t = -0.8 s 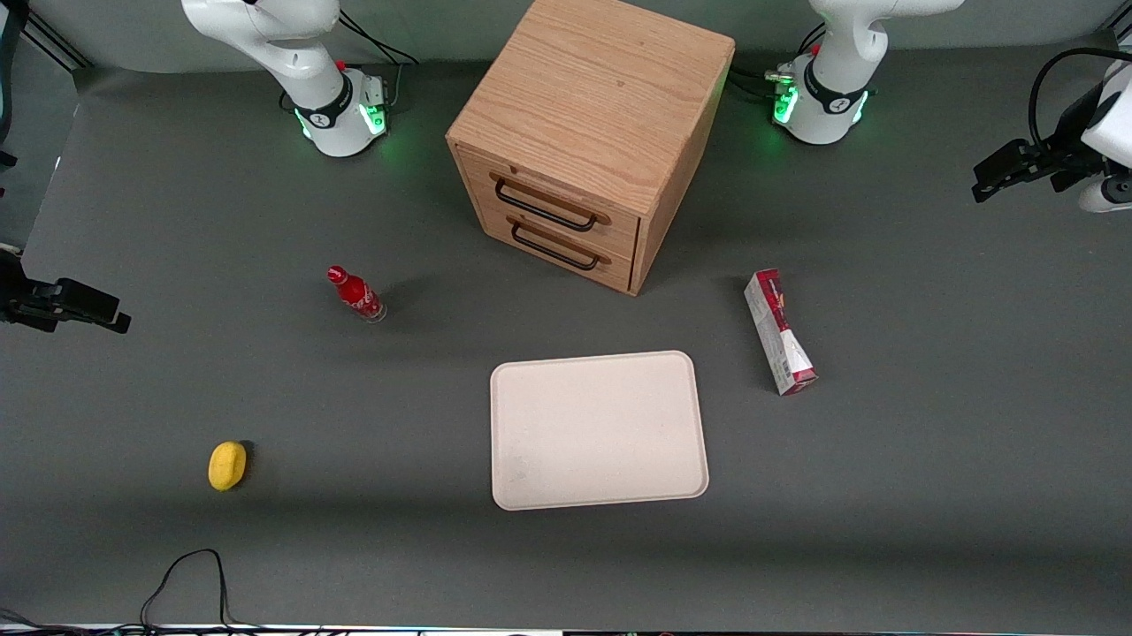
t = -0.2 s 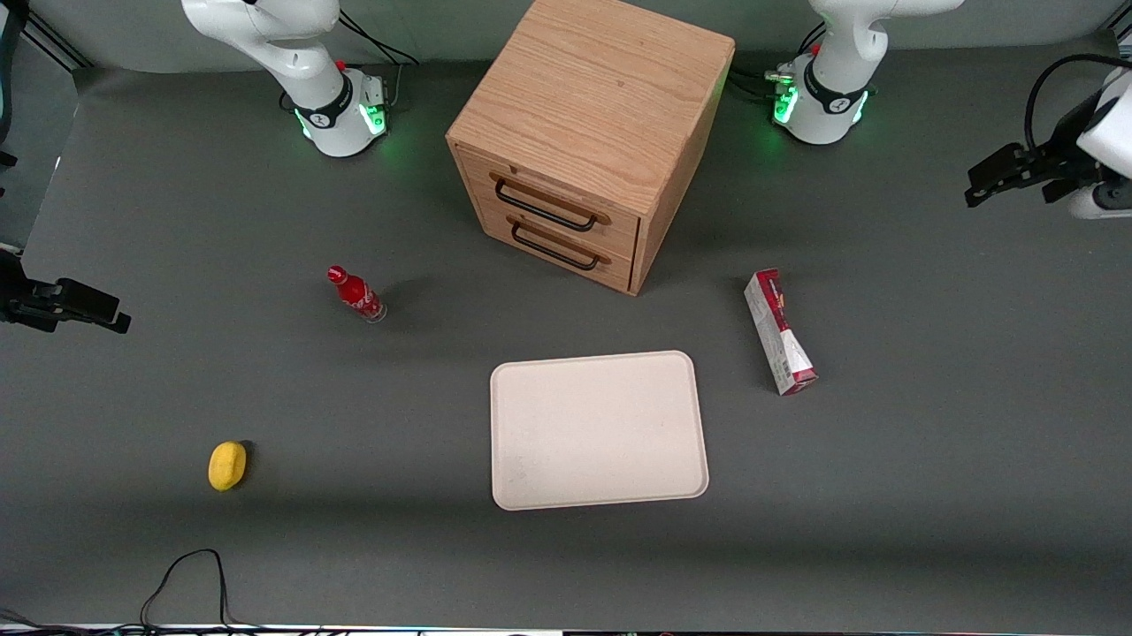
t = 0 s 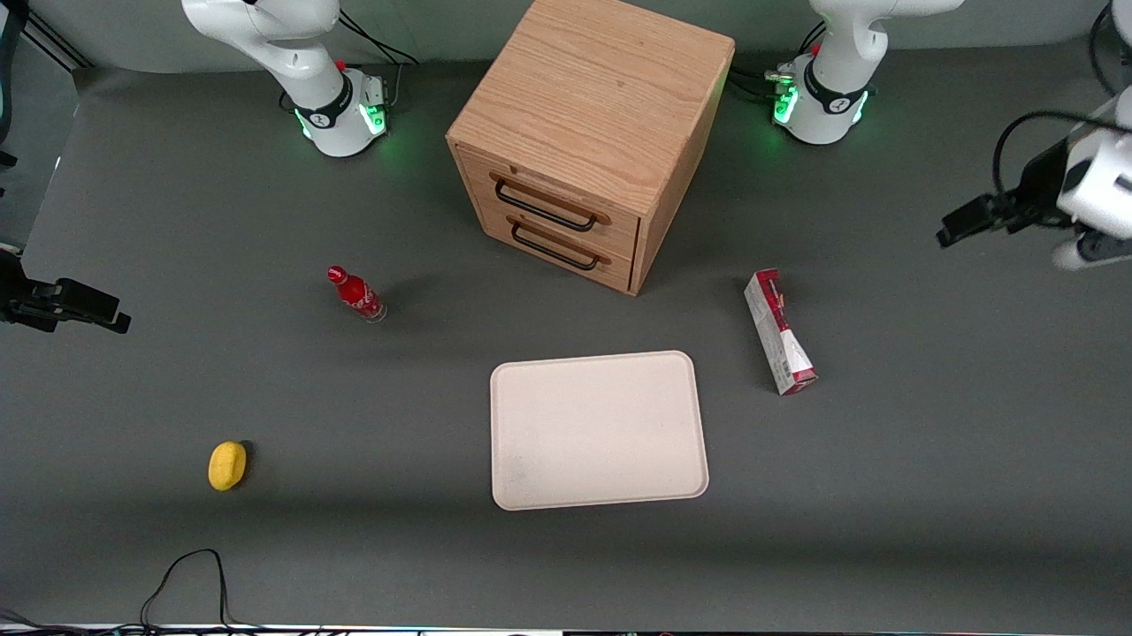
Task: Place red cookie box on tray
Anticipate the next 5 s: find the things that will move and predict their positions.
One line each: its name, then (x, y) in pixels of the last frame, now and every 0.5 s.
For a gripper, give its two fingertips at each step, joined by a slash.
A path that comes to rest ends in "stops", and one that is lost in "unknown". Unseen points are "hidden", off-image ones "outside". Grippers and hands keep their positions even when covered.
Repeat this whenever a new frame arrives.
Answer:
red cookie box: (780, 332) (780, 332) (780, 332) (780, 332) (785, 333) (821, 340) (834, 349) (759, 372) (685, 399) (670, 413) (670, 415)
gripper: (944, 238)/(1006, 225) (837, 322)/(890, 301) (793, 346)/(838, 325) (764, 346)/(806, 327) (776, 343)/(789, 338) (805, 348)/(809, 347) (855, 356)/(860, 355) (741, 380)/(746, 380) (678, 413)/(682, 413) (666, 422)/(670, 421) (658, 429)/(687, 425)

